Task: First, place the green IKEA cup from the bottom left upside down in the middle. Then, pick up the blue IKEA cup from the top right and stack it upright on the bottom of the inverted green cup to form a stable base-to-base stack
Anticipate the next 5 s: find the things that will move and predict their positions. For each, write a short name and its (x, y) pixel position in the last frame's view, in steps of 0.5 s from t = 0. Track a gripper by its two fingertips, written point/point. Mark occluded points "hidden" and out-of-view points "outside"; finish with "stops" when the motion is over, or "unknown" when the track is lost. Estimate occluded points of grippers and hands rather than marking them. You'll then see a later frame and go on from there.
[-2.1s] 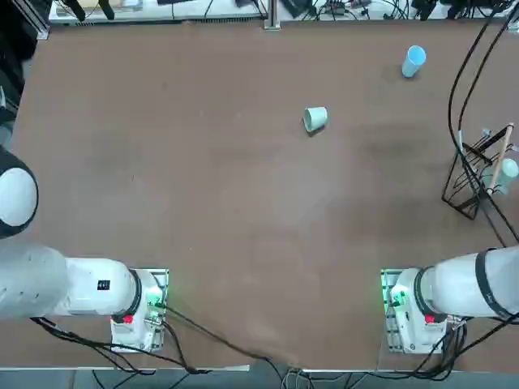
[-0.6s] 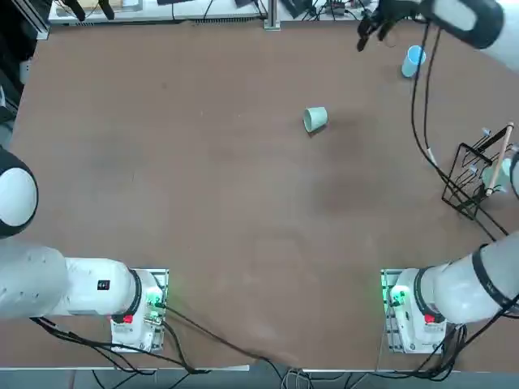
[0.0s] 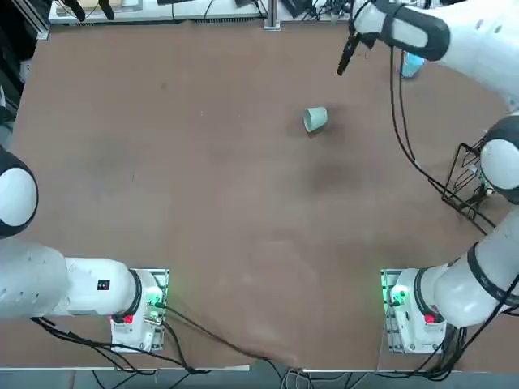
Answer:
right gripper: (339, 75)/(345, 55) (332, 89)/(332, 66) (331, 100)/(327, 79) (328, 110)/(321, 89) (325, 119)/(316, 98) (322, 123)/(314, 103) (322, 124)/(313, 105) (321, 125)/(313, 107) (321, 119)/(314, 104) (321, 117)/(315, 101) (322, 122)/(314, 103)

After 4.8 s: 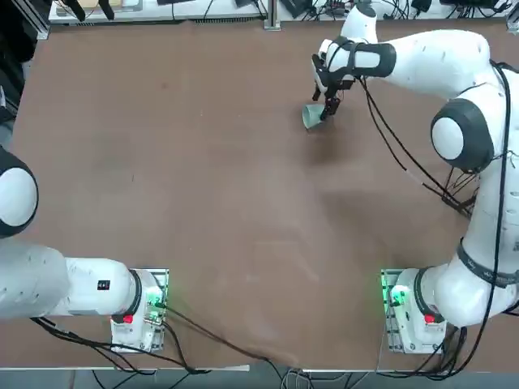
green cup: (314, 115) (314, 115) (313, 114) (312, 109) (338, 87) (367, 80) (380, 93) (377, 114) (378, 124) (377, 130) (375, 130)
right gripper: (322, 120)/(315, 100) (322, 124)/(314, 105) (320, 124)/(313, 105) (319, 119)/(312, 100) (345, 98)/(337, 80) (375, 90)/(365, 74) (385, 102)/(376, 86) (379, 123)/(373, 107) (380, 134)/(373, 117) (377, 138)/(370, 120) (363, 128)/(358, 108)

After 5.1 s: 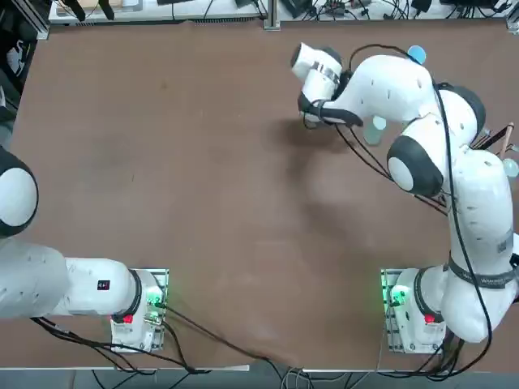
blue cup: (414, 61) hidden (414, 61) (414, 61) (414, 61) (414, 61) (414, 59) (412, 54) (409, 48) (401, 64) (395, 83)
right gripper: (360, 126)/(355, 105) (366, 93)/(359, 75) (387, 58)/(384, 40) (411, 53)/(415, 37) (413, 56)/(423, 42) (405, 66)/(416, 54) (405, 68)/(412, 59) (405, 60)/(411, 53) (402, 52)/(408, 45) (392, 66)/(398, 61) (385, 84)/(392, 79)

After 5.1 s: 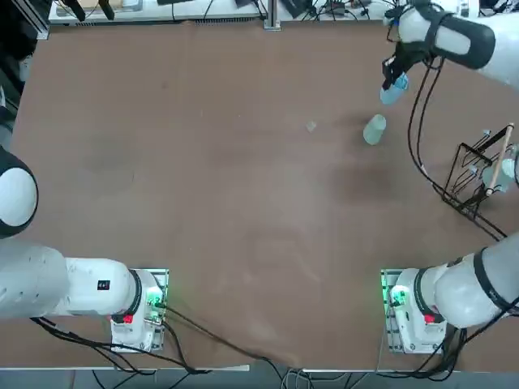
blue cup: (394, 88) (391, 103) (390, 108) (388, 110) stops
right gripper: (384, 89)/(391, 84) (382, 104)/(388, 99) (381, 108)/(388, 103) (379, 110)/(386, 105) (377, 112)/(384, 107) (378, 113)/(384, 108) (377, 113)/(384, 109) (374, 115)/(390, 108) (373, 114)/(391, 106) stops

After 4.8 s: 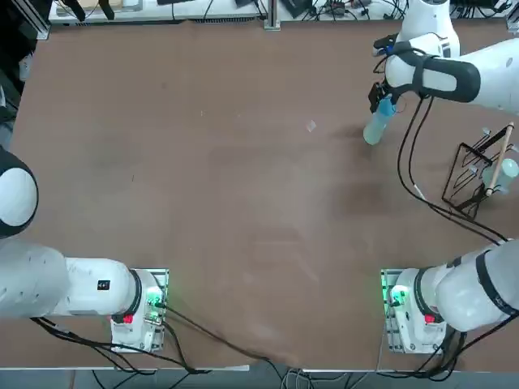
right gripper: (372, 112)/(393, 104) (373, 112)/(394, 104) (374, 112)/(395, 104) (375, 112)/(396, 104) (375, 110)/(397, 102) (375, 109)/(396, 101) (375, 106)/(396, 98) (380, 89)/(402, 82) (386, 68)/(409, 61) (392, 46)/(417, 40) (398, 29)/(425, 25)

